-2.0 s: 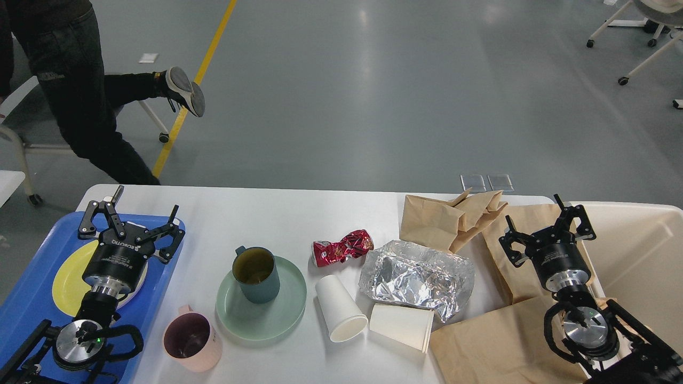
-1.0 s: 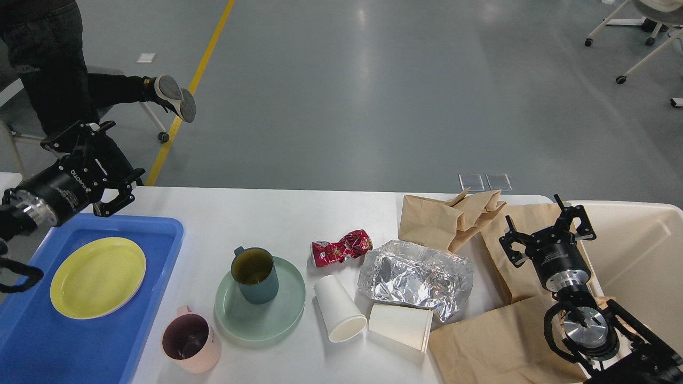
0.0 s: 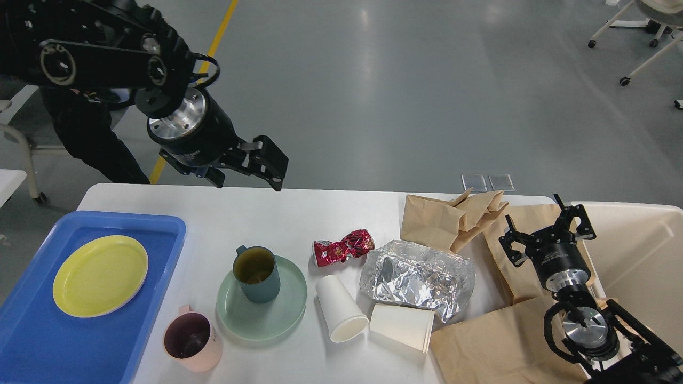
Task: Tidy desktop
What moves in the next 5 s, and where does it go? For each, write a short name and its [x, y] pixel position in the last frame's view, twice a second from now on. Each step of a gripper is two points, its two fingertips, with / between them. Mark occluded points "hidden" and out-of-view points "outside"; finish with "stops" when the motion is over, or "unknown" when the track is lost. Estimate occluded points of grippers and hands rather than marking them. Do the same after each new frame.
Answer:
pink mug: [192, 340] [192, 340] [192, 340] [192, 340] [192, 340] [192, 340] [192, 340] [182, 329] [168, 312] [146, 261] [64, 278]
robot's left gripper: [277, 180]/[224, 177] [267, 233]/[198, 233] [242, 212]/[172, 224] [207, 273]/[143, 286] [180, 319]/[127, 333] [182, 338]/[135, 351] [179, 350]/[168, 353] [171, 352]/[171, 352] [150, 329]/[150, 329] [120, 259]/[120, 259] [40, 282]/[40, 282]

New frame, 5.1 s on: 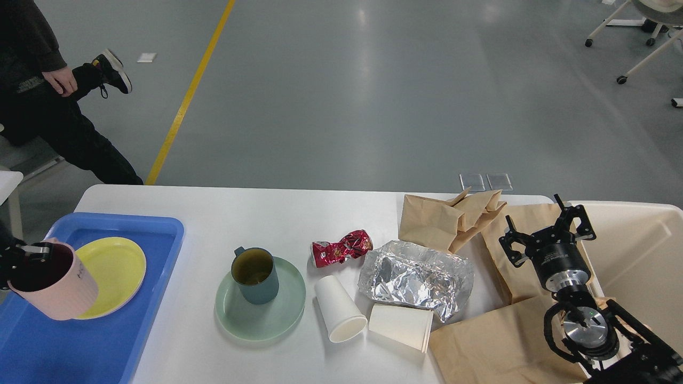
pink mug: [54, 281] [35, 319] [8, 335] [14, 338] [29, 348] stops
robot's left gripper: [31, 288]/[31, 288] [7, 332]/[6, 333] outside outside [13, 332]/outside outside [74, 219]/[13, 237] [216, 185]/[151, 198] [249, 212]/[189, 225] [260, 258]/[219, 279] [248, 258]/[212, 280]

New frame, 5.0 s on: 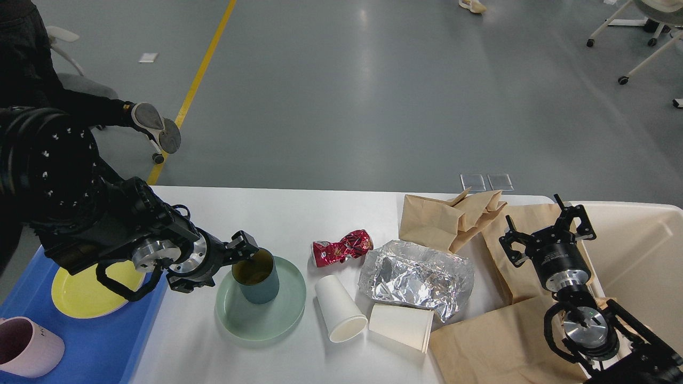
dark teal mug: [255, 274] [255, 274] [255, 275] [251, 280] [236, 284] [235, 260] [233, 235] [176, 241] [93, 300] [90, 324] [83, 337]
robot's left gripper: [248, 258]/[212, 279] [244, 264]/[213, 283] [245, 284]/[232, 290] [228, 295]/[228, 295] [216, 296]/[215, 297] [196, 264]/[195, 265] [208, 240]/[208, 240] [142, 250]/[142, 250] [67, 305]/[67, 305] [66, 332]/[66, 332] [62, 344]/[59, 344]

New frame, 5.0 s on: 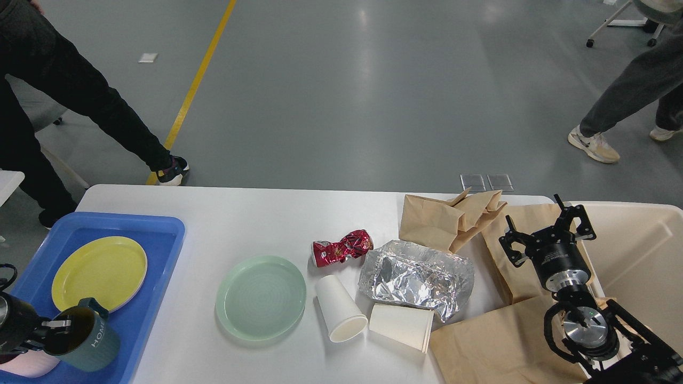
robot's left gripper: [61, 343]/[59, 343] [82, 336]/[32, 348] [76, 341]/[24, 356] [86, 301]/[32, 315] [147, 215]/[87, 222] [223, 208]/[158, 210] [235, 252]/[186, 261] [223, 292]/[180, 309] [243, 299]/[207, 318] [243, 303]/[217, 318] [236, 317]/[223, 324]

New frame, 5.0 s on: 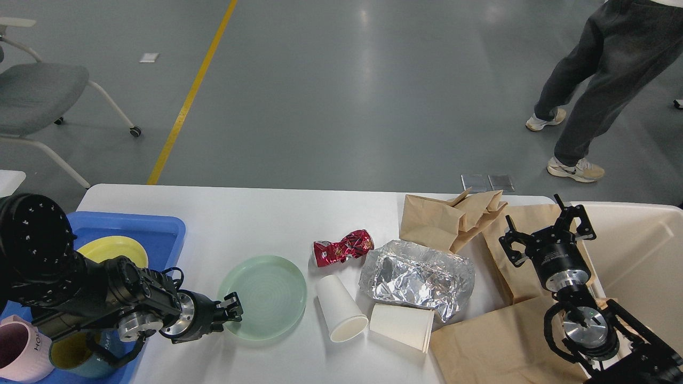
pale green plate: [260, 299] [260, 299] [254, 286] [251, 261] [249, 236] [198, 217] [140, 242] [91, 264] [84, 266] [89, 268] [97, 272]
robot's left gripper: [236, 317]/[223, 324] [224, 324]/[222, 326] [215, 328]/[215, 328] [200, 310]/[200, 310] [192, 246]/[192, 246] [133, 218]/[133, 218] [42, 261]/[42, 261] [40, 291]/[40, 291] [31, 295]/[30, 295] [55, 284]/[26, 307] [79, 208]/[55, 246]

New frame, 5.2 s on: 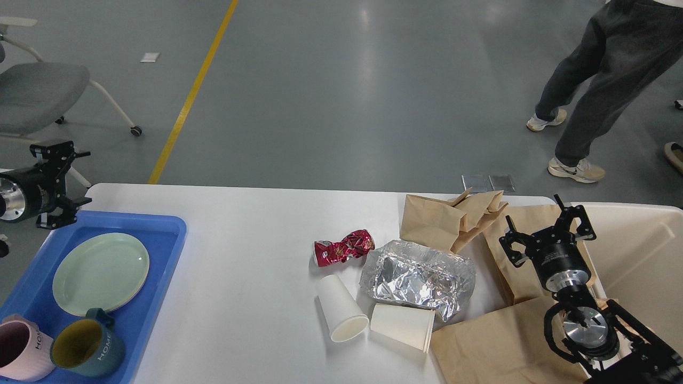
robot's left gripper: [83, 157]/[82, 200] [109, 136]/[145, 171] [96, 157]/[145, 180] [95, 161]/[145, 180] [121, 163]/[169, 179] [139, 182]/[184, 197] [142, 179]/[187, 193] stops
robot's right gripper: [552, 193]/[508, 212] [552, 193]/[508, 212] [552, 193]/[508, 212] [552, 193]/[508, 212] [552, 193]/[508, 212] [552, 193]/[508, 212] [551, 193]/[508, 213] [552, 193]/[508, 212] [552, 193]/[508, 212] [574, 174]/[529, 195] [583, 171]/[538, 193]

